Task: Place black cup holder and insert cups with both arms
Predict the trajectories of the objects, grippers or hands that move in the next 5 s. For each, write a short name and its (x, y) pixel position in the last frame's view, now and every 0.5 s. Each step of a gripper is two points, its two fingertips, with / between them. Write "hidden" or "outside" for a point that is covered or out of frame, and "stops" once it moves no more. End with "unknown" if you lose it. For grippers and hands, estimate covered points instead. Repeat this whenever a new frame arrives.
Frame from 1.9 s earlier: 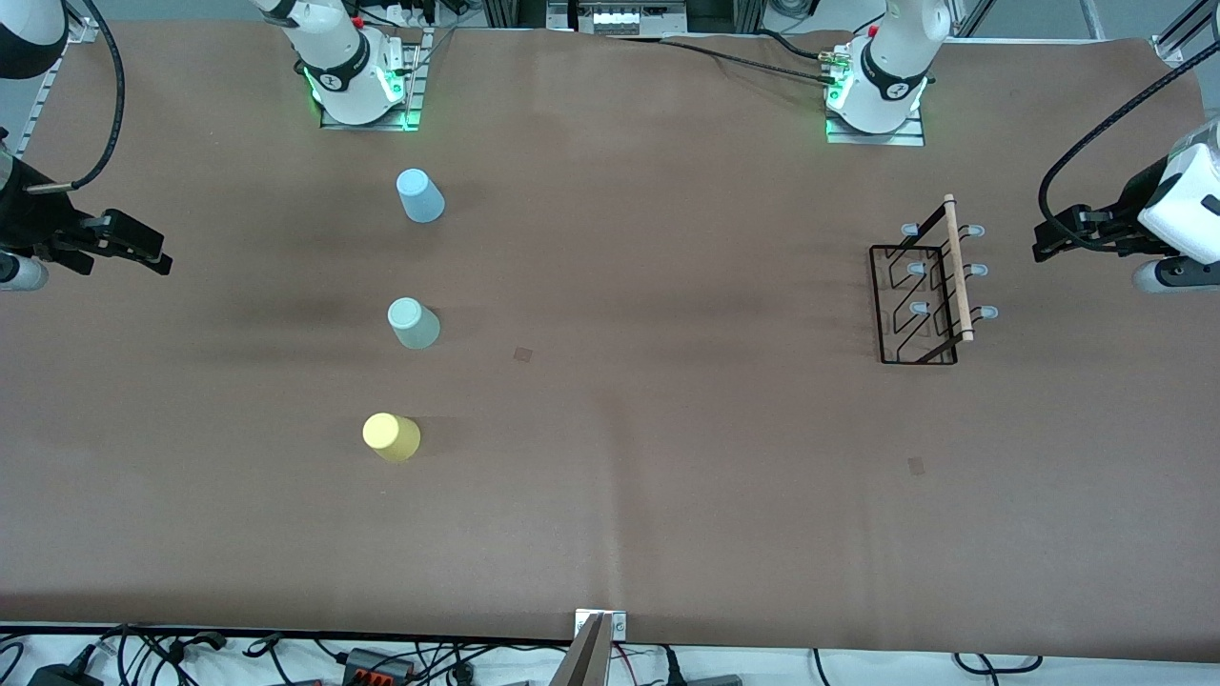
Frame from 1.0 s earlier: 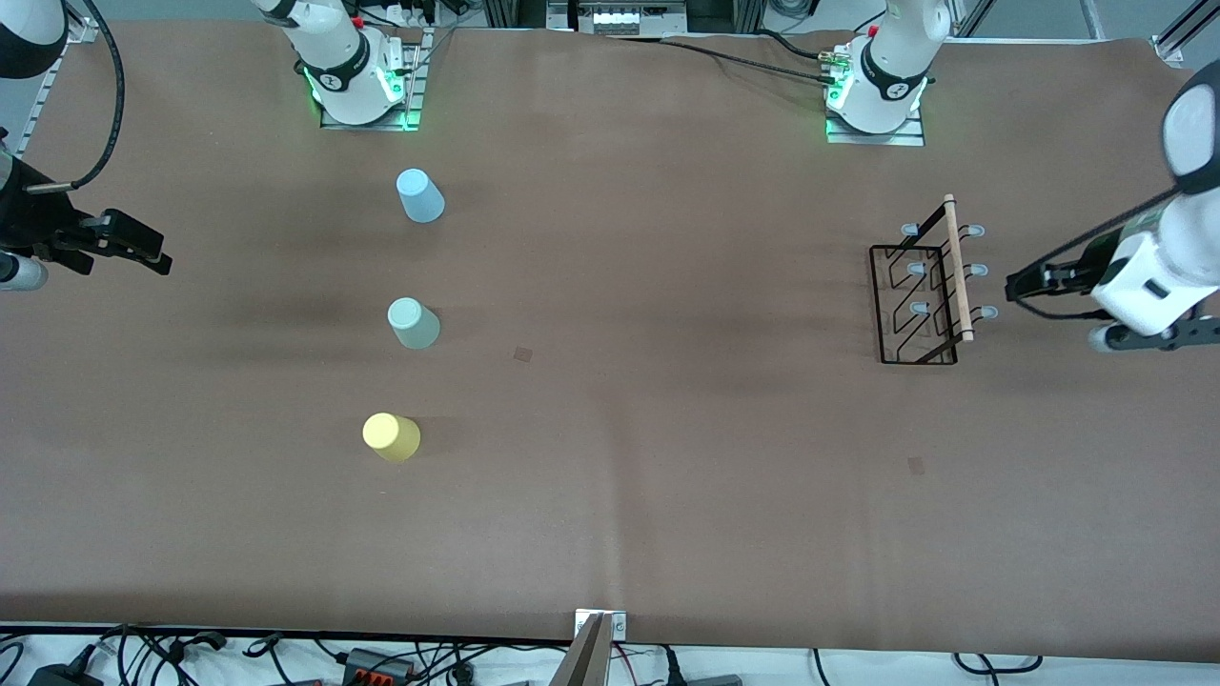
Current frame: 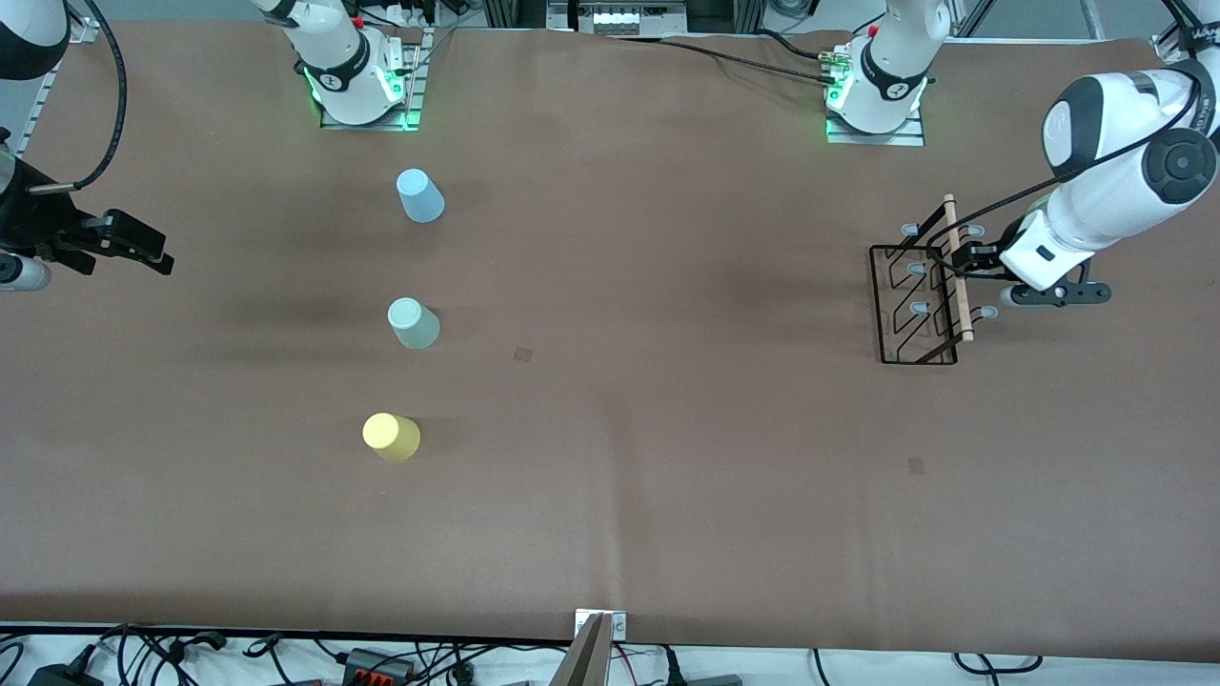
black wire cup holder with wooden handle: (928, 288) (928, 287) (928, 286) (899, 279) (796, 271) (669, 263) (607, 258) (595, 260) stops
robot's left gripper: (958, 271)/(1005, 270) (948, 264)/(981, 263) (952, 263)/(963, 262) (921, 254)/(930, 253) (816, 232)/(827, 232) (662, 220)/(672, 220) (591, 227)/(601, 227) (583, 231)/(592, 231) (581, 246)/(608, 246) (671, 288)/(733, 286) (777, 332)/(840, 325)
robot's right gripper: (95, 268)/(167, 268) (95, 268)/(167, 268) (95, 268)/(167, 268) (95, 268)/(167, 268) (97, 268)/(169, 269) (120, 280)/(189, 280) (245, 316)/(306, 309) (327, 325)/(383, 321) (362, 316)/(413, 314) (378, 318)/(427, 319) (386, 315)/(424, 316)

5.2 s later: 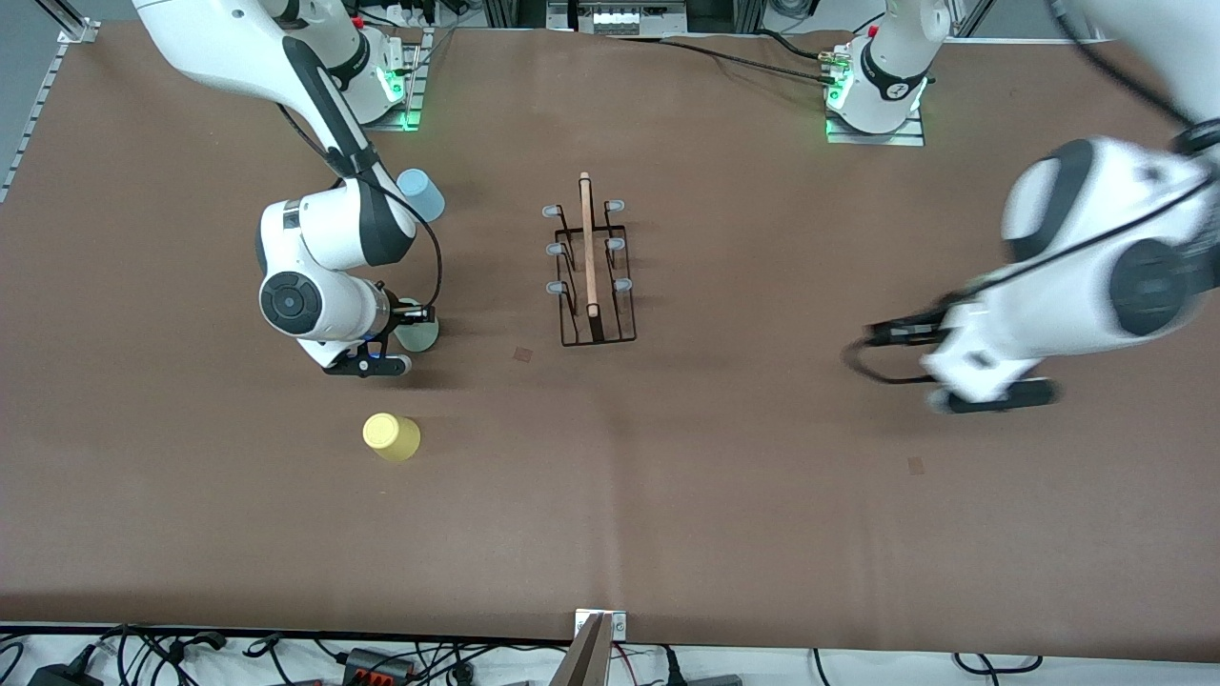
pale green cup: (414, 322) (442, 301) (517, 239) (541, 219) hidden hidden hidden (559, 227) stops
robot's left gripper: (874, 337)/(939, 330) (1020, 282)/(1093, 263) (1001, 272)/(1071, 261) (1013, 280)/(1082, 268) (1023, 281)/(1091, 267) stops
robot's right gripper: (388, 316)/(422, 317) (416, 289)/(454, 284) (487, 238)/(525, 228) (508, 220)/(546, 210) (520, 208)/(556, 197) (524, 210)/(559, 200) (523, 219)/(569, 211) (437, 265)/(496, 272) (319, 398)/(374, 411) (346, 424)/(398, 435) (350, 429)/(402, 436)

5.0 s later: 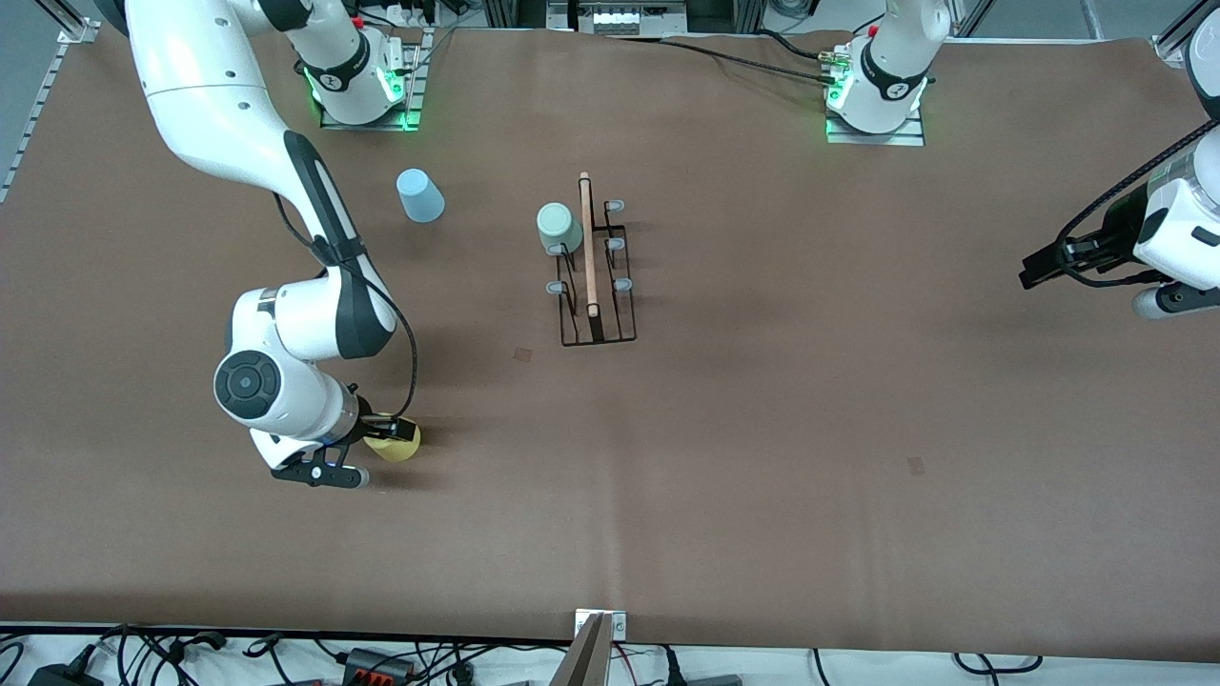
yellow cup: (391, 436) (394, 432) (397, 429) (447, 376) (523, 309) (556, 293) stops
robot's right gripper: (350, 429)/(402, 436) (351, 439)/(403, 444) (363, 440)/(398, 443) (405, 379)/(445, 377) (506, 306)/(546, 303) (535, 298)/(573, 295) (532, 301)/(569, 299) (512, 309)/(569, 308) (389, 327)/(457, 335) (251, 357)/(319, 370) (74, 339)/(151, 344)

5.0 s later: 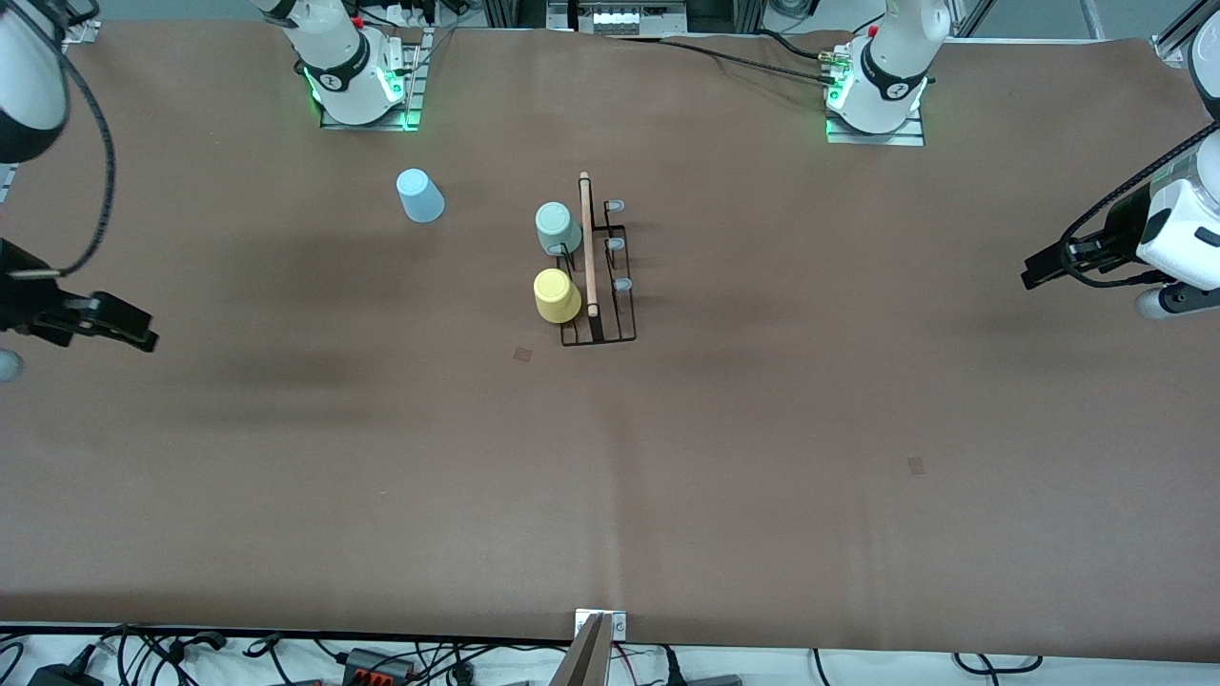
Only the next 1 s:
robot's right gripper: (74, 339)/(151, 344) (61, 322)/(138, 326) (87, 265)/(160, 268)

